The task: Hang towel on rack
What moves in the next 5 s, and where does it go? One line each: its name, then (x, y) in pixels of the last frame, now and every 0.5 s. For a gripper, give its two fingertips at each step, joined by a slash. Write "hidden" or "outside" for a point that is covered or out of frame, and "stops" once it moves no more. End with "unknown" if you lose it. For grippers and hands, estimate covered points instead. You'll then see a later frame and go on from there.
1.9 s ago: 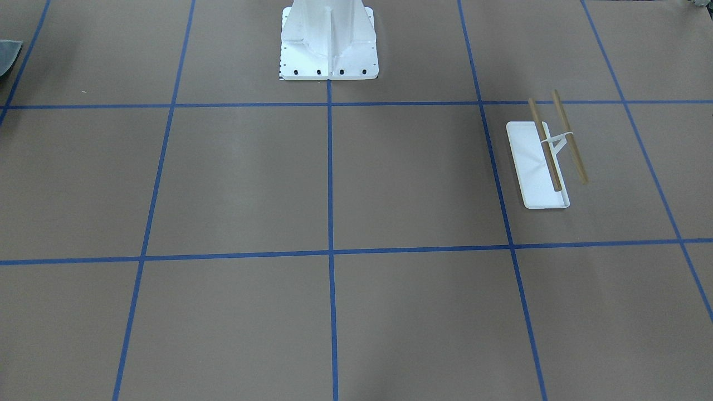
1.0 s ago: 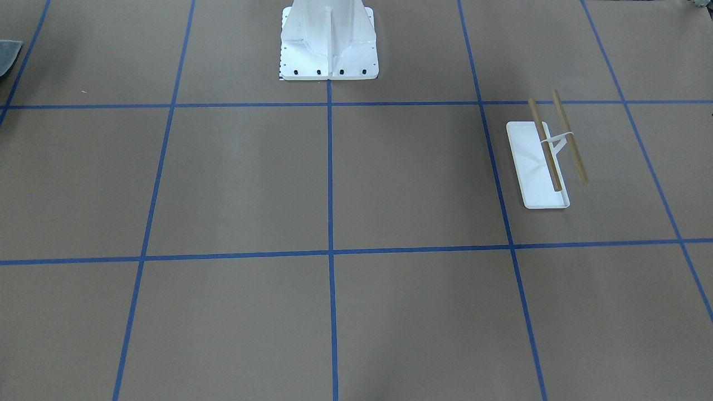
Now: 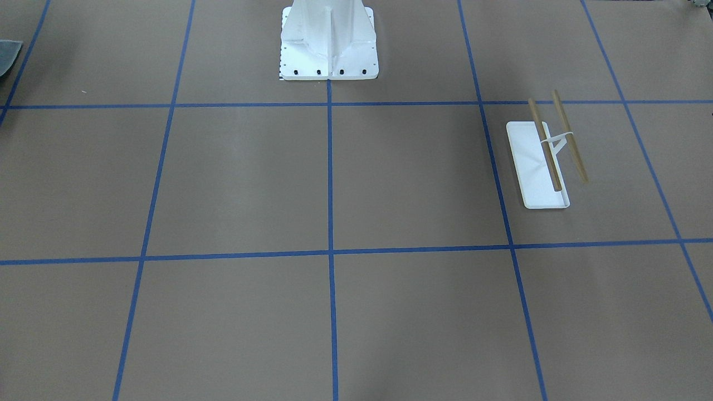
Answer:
blue and grey towel: (6, 56) (6, 56) (5, 59) (5, 96) (55, 126) (124, 153) (195, 179) (266, 197) (332, 213) (339, 207) (346, 202)
robot's left gripper: outside outside outside outside outside/(712, 130) (692, 154)/(659, 153) (564, 160)/(536, 171) (492, 158)/(474, 183) (427, 159)/(432, 192) (387, 154)/(396, 187) (376, 151)/(384, 183)
robot's right gripper: outside outside outside outside outside (41, 114)/(40, 114) (172, 123)/(171, 122) (276, 146)/(275, 146) (325, 162)/(324, 161) (349, 159)/(349, 159) (352, 157)/(352, 156)

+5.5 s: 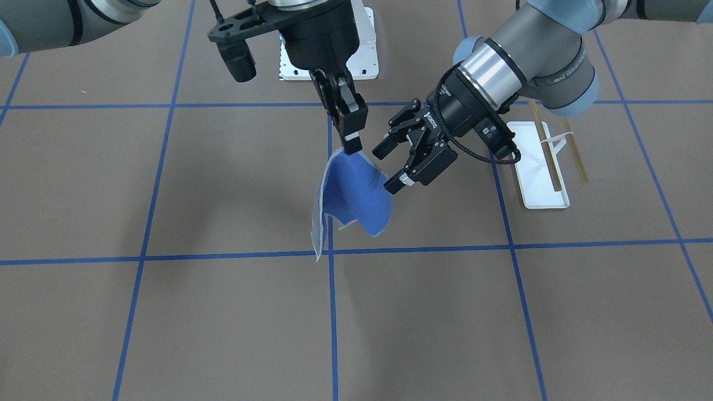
blue and grey towel: (352, 196) (352, 182) (359, 179) (380, 194) (402, 189) (437, 178) (480, 169) (527, 170) (559, 171) (563, 171) (568, 171)
robot's left gripper: (377, 157)/(388, 188) (375, 158)/(386, 186) (374, 170)/(375, 174) (377, 171)/(377, 171) (402, 165)/(401, 165) (448, 143)/(447, 143) (514, 133)/(514, 133) (583, 140)/(583, 140) (607, 143)/(607, 142) (617, 143)/(617, 142) (623, 142)/(623, 142)
robot's right gripper: (353, 150)/(353, 150) (352, 130)/(351, 129) (346, 129)/(346, 128) (325, 124)/(310, 109) (245, 105)/(222, 87) (224, 114)/(199, 96) (212, 126)/(185, 108) (208, 139)/(179, 120) (207, 140)/(178, 121) (190, 148)/(160, 128) (172, 156)/(141, 136)

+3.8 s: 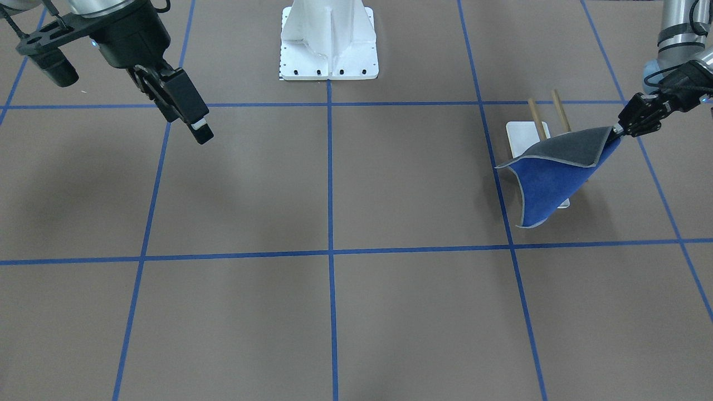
robot's left gripper: (602, 142)/(602, 142) (614, 142)/(614, 142) (621, 142)/(621, 141) (631, 146)/(625, 139) (661, 158)/(650, 150) outside/(688, 173) outside outside outside outside outside
robot's right gripper: (208, 140)/(178, 121) (202, 142)/(172, 123) (175, 155)/(144, 135) (169, 157)/(138, 137) (141, 162)/(108, 142) (83, 168)/(41, 151) (6, 164)/outside outside outside outside outside

